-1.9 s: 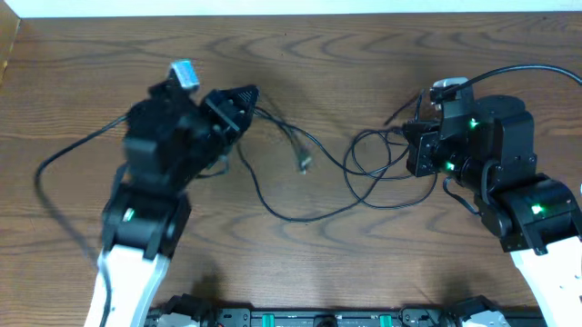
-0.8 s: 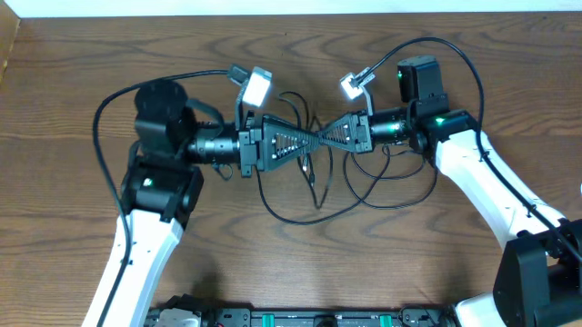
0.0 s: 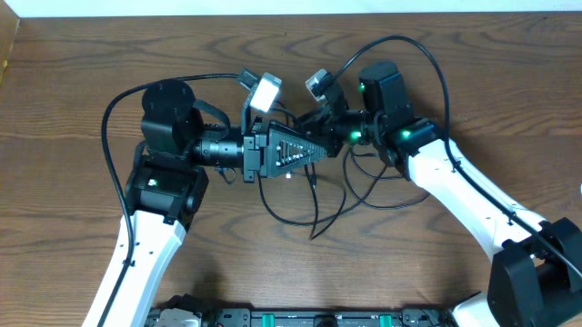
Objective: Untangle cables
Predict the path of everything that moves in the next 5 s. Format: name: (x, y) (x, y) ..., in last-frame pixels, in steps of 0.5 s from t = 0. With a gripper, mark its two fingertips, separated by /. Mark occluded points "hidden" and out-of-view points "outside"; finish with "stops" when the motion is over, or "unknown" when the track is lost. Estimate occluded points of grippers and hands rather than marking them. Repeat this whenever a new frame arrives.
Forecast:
short black cable: (312, 173) (312, 171) (313, 174) (306, 194) (303, 210) (301, 226) (300, 230) (293, 232) (292, 236) (390, 169) (544, 84)
robot's left gripper: (323, 151)/(323, 152) (324, 150)/(324, 151) (324, 153)/(324, 154) (324, 146)/(324, 162) (313, 157)/(328, 160) (255, 146)/(289, 143) (208, 160)/(243, 145) stops
robot's right gripper: (286, 135)/(295, 124) (285, 128)/(310, 110) (296, 120)/(296, 120) (334, 151)/(334, 151) (348, 165)/(348, 165) (348, 204)/(348, 204) (335, 241)/(335, 241) (329, 251)/(344, 248) (335, 249)/(335, 249) (417, 78)/(417, 78) (575, 57)/(575, 57)

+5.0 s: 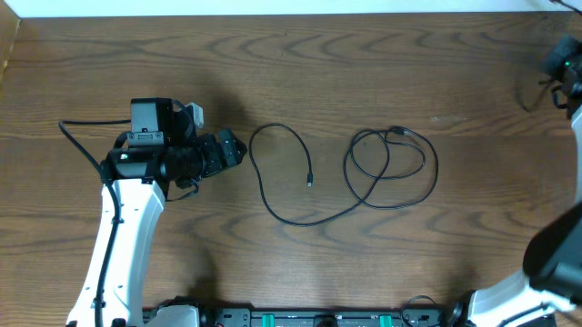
long black cable: (350, 174) (350, 174) (350, 174) (350, 174) (350, 174) (350, 174) (349, 174) (348, 175) (362, 163) (376, 166) (378, 169)
short black cable: (544, 84) (567, 104) (553, 102) (523, 87) stops
robot's right gripper: (575, 57)/(575, 57) outside (516, 90)/(516, 90) (498, 75)/(541, 83) (455, 43)/(504, 46) (331, 128)/(360, 120) (300, 169)/(322, 160) (312, 162)/(312, 162) (339, 130)/(339, 130) (425, 143)/(425, 143) (414, 188)/(420, 189)

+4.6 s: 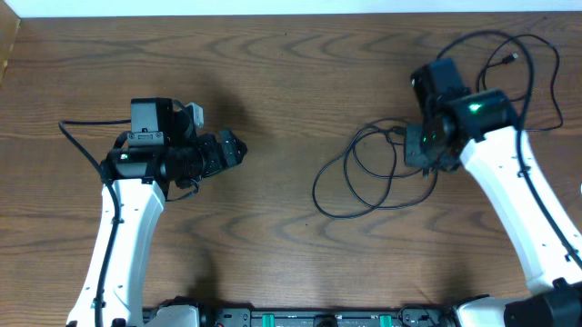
long black cable: (378, 167) (378, 169) (378, 171) (378, 170) (375, 165) (378, 158) (421, 150) (444, 158) (447, 173) (453, 171) (459, 170)
robot's right gripper: (425, 155)/(425, 155) (405, 192)/(424, 196) (403, 182)/(444, 203) (397, 161)/(429, 190) (394, 155)/(428, 180) (403, 160)/(403, 160) (470, 148)/(470, 148) (509, 189)/(509, 189) (492, 192)/(492, 192) (488, 174)/(525, 201) (523, 133)/(565, 168)

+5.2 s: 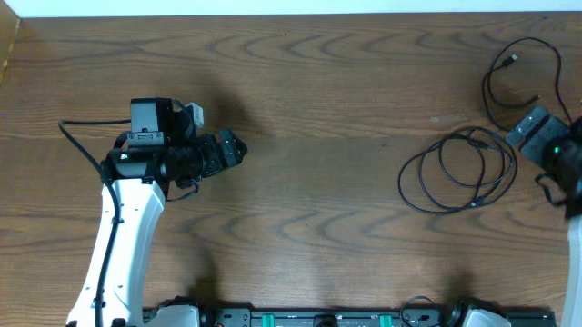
robot's right gripper: (520, 121)/(567, 154) (501, 170)/(556, 194) (500, 188)/(557, 213) (480, 196)/(537, 210) (453, 196)/(508, 191) (437, 187)/(488, 174) (428, 190)/(476, 175) (409, 191)/(457, 169) (414, 190)/(463, 172) (423, 198)/(475, 183) (435, 199)/(487, 196)

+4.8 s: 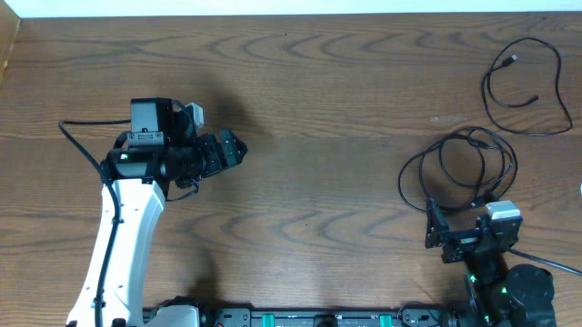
robot's left gripper: (208, 164)/(244, 148) (208, 164)/(244, 148) (208, 164)/(244, 148) (208, 164)/(244, 148) (208, 164)/(244, 148) (208, 164)/(244, 148) (208, 164)/(244, 148) (193, 155)/(234, 147) (170, 192)/(222, 205) (164, 240)/(221, 272) (172, 246)/(226, 280)

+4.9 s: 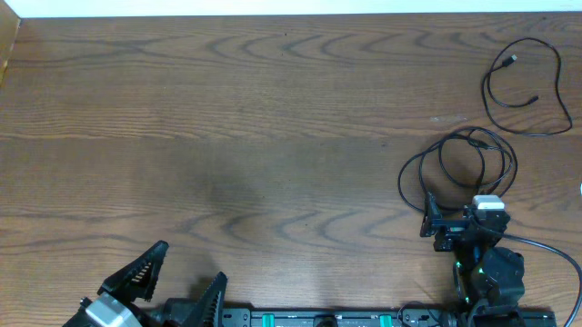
robot's left gripper: (169, 243)/(224, 278) (183, 269)/(232, 297) (195, 317)/outside (158, 276)/(210, 288) (141, 208)/(194, 210) (171, 180)/(215, 179) (175, 188)/(218, 184) stops
robot's right gripper: (429, 195)/(478, 195) (429, 195)/(478, 195) (429, 195)/(478, 195) (429, 195)/(478, 195) (429, 195)/(478, 195) (428, 195)/(477, 195) (428, 195)/(477, 195) (428, 195)/(477, 195) (431, 192)/(480, 193) (432, 182)/(482, 181) (429, 183)/(479, 181)

